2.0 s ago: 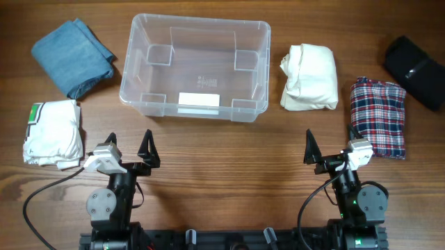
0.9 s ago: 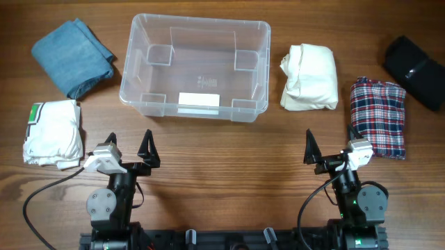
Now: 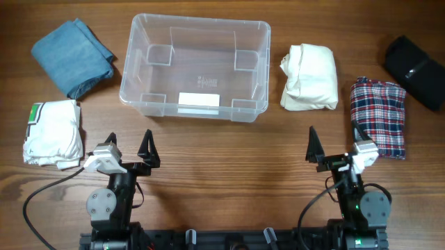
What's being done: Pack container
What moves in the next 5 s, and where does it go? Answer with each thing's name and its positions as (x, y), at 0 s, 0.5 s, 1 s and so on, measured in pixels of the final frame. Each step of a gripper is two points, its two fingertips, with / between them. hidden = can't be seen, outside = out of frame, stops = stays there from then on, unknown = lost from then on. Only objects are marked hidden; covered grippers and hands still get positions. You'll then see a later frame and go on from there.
folded cream cloth: (309, 78) (309, 78) (309, 78) (310, 78) (311, 76) (268, 50) (193, 40) (170, 58) (165, 59) (177, 69) (178, 69)
robot's right gripper: (312, 127)/(350, 122) (327, 8)/outside (336, 31)/(362, 34) (315, 64)/(336, 64) (321, 72)/(322, 72) (307, 29)/(311, 29) (188, 38)/(193, 38) (176, 44)/(182, 43) (176, 50)/(182, 50) (165, 60)/(193, 59) (189, 62)/(220, 52)

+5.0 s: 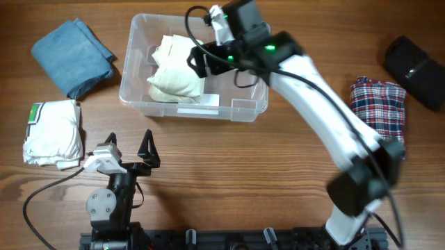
folded plaid cloth: (378, 118) (378, 118) (378, 118) (378, 118) (378, 118) (367, 87) (315, 46) (232, 56) (227, 68) (229, 73) (229, 73)
robot's right gripper: (189, 62)/(220, 52) (294, 69)/(344, 64) (370, 72)/(417, 88) (360, 96)/(397, 105) (352, 114)/(381, 120) (360, 109)/(361, 109) (291, 15)/(292, 15) (227, 60)/(228, 60) (215, 58)/(233, 58) (227, 64)/(227, 64) (304, 1)/(326, 3)

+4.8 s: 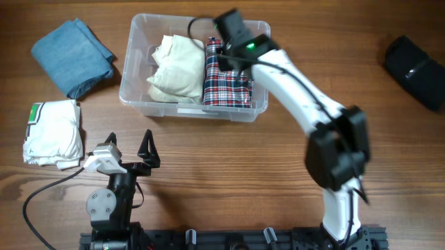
black banded garment: (416, 73) (416, 73) (416, 73) (416, 73) (415, 72) (383, 56) (296, 28) (253, 35) (239, 50) (238, 58) (238, 61)
robot's right gripper: (232, 51)/(236, 50) (421, 16)/(444, 32) (423, 49)/outside (439, 64)/outside (440, 72)/outside (411, 64)/(411, 65) outside (263, 44)/(265, 47) (241, 49)/(252, 66) (282, 8)/(315, 38) (422, 40)/(439, 72)

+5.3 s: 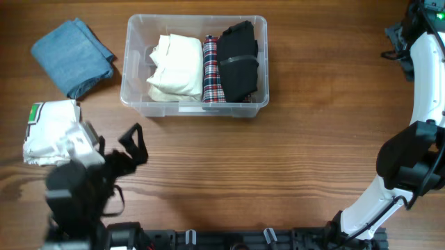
folded blue denim: (73, 58) (73, 58) (73, 58) (73, 57) (71, 54) (116, 52) (173, 50) (173, 51) (165, 56) stops
robot's left gripper: (105, 135)/(139, 125) (68, 66)/(89, 40) (45, 87)/(51, 62) (57, 86)/(61, 60) (67, 69)/(67, 68) (76, 25)/(76, 24) (157, 48)/(158, 47) (157, 46)/(163, 42) (153, 45)/(162, 41) (166, 83)/(166, 83) (62, 109)/(85, 90)

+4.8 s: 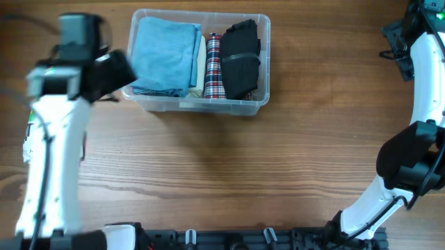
white shirt with green patch: (54, 134) (54, 134) (54, 134) (52, 134) (56, 118) (75, 62) (129, 40) (145, 54) (155, 53) (164, 52) (172, 51)
robot's left gripper: (112, 78)/(134, 68) (46, 135)/(74, 117) (56, 131)/(85, 125) (53, 128)/(77, 125) (71, 120)/(72, 120) (77, 53)/(77, 53) (131, 23)/(131, 23) (147, 39)/(147, 39) (168, 30)/(175, 28) (168, 57)/(168, 57) (153, 53)/(173, 51)

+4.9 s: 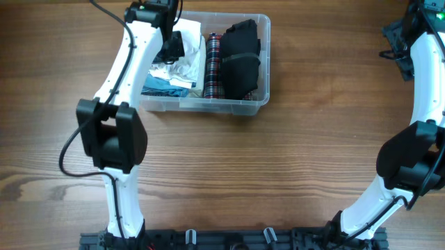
robot's left gripper: (163, 57)/(171, 56) (91, 55)/(141, 45) (66, 91)/(118, 79) (93, 117)/(135, 112) (97, 123)/(133, 118) (105, 129)/(139, 124) (114, 135)/(146, 129) stops
robot's right gripper: (396, 38)/(412, 70) (396, 38)/(412, 70) (396, 38)/(412, 70) (396, 38)/(412, 70) (396, 38)/(412, 70) (396, 38)/(412, 70) (396, 38)/(412, 70) (396, 38)/(412, 70) outside/(440, 45) (356, 70)/(408, 70) (312, 124)/(353, 115)

